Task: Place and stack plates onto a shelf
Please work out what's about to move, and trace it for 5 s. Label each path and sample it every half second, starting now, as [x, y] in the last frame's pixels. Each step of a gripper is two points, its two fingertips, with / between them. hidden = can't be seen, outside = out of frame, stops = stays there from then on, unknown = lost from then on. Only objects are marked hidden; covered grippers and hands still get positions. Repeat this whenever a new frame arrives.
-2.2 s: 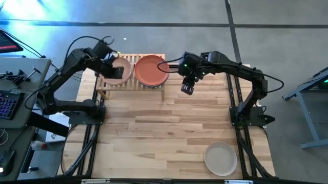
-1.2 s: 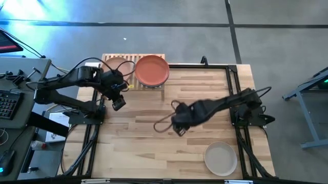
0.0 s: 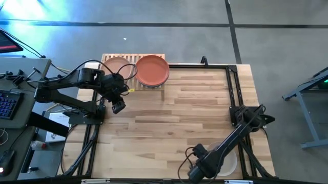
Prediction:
white plate: [221, 159] [221, 159] [217, 154] [210, 146] [204, 139] [184, 124] [168, 114] [157, 114] [147, 117] [147, 113] [148, 112]
robot's left gripper: [124, 103]/[125, 105] [124, 103]/[125, 105] [124, 103]/[125, 105] [124, 103]/[125, 105] [124, 103]/[125, 105] [124, 103]/[126, 105] [124, 104]/[126, 105] [124, 104]/[126, 105] [127, 106]/[129, 106] [133, 108]/[136, 108] [133, 108]/[136, 108]
robot's right gripper: [204, 161]/[208, 159] [204, 165]/[207, 163] [205, 165]/[208, 163] [205, 165]/[205, 165] [199, 149]/[199, 149] [184, 136]/[184, 136] [178, 124]/[178, 124] [171, 122]/[171, 122] [166, 122]/[166, 122] [165, 119]/[165, 119] [166, 118]/[166, 118]

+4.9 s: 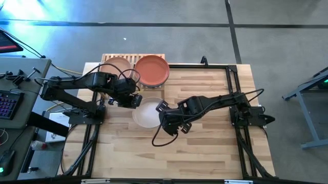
white plate: [149, 112] [147, 110] [147, 110] [143, 111] [137, 103] [129, 88] [124, 80] [119, 74] [114, 67] stops
robot's left gripper: [133, 108]/[136, 108] [133, 108]/[135, 108] [133, 108]/[134, 108] [132, 106]/[132, 106] [125, 100]/[125, 100] [115, 84]/[115, 84] [106, 73]/[106, 73] [96, 71]/[96, 71] [98, 72]/[98, 72] [100, 72]/[100, 72] [100, 72]/[101, 72]
robot's right gripper: [167, 119]/[167, 119] [165, 117]/[165, 117] [164, 118]/[164, 118] [165, 118]/[164, 116] [166, 117]/[166, 113] [168, 106]/[168, 101] [171, 91]/[171, 87] [176, 83]/[175, 79] [179, 78]/[179, 74] stops

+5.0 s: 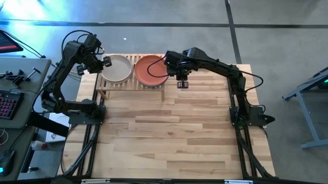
robot's left gripper: [100, 72]/[101, 72] [100, 73]/[103, 72] [98, 69]/[100, 68] [99, 70]/[102, 69] [100, 70]/[103, 69] [101, 69]/[104, 68] [104, 68]/[106, 69] [109, 71]/[111, 72] [109, 71]/[111, 72] [108, 71]/[110, 72] [117, 76]/[117, 78]
robot's right gripper: [179, 77]/[179, 73] [179, 77]/[179, 73] [179, 77]/[179, 73] [179, 77]/[179, 73] [179, 77]/[179, 73] [177, 81]/[177, 77] [171, 72]/[172, 69] [171, 75]/[174, 72] [167, 74]/[169, 72] [172, 74]/[174, 72] [171, 78]/[173, 75]

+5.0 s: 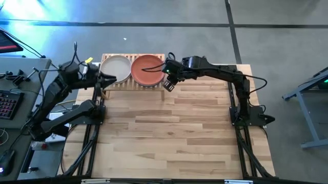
robot's left gripper: [117, 76]/[117, 78] [120, 90]/[120, 92] [125, 105]/[124, 108] [132, 113]/[131, 115] [133, 114]/[132, 117] stops
robot's right gripper: [171, 78]/[173, 75] [160, 83]/[162, 79] [149, 88]/[151, 84] [145, 85]/[148, 81] [146, 84]/[148, 80] [146, 84]/[148, 81] [164, 79]/[166, 75] [188, 75]/[189, 71] [198, 85]/[200, 81] [200, 95]/[201, 91] [201, 100]/[201, 97]

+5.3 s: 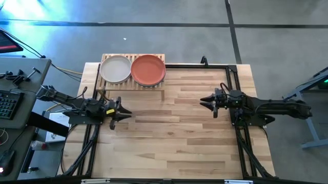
robot's left gripper: [132, 114]/[132, 117] [131, 113]/[130, 115] [130, 112]/[129, 115] [130, 111]/[129, 114] [130, 105]/[129, 108] [129, 101]/[129, 104] stops

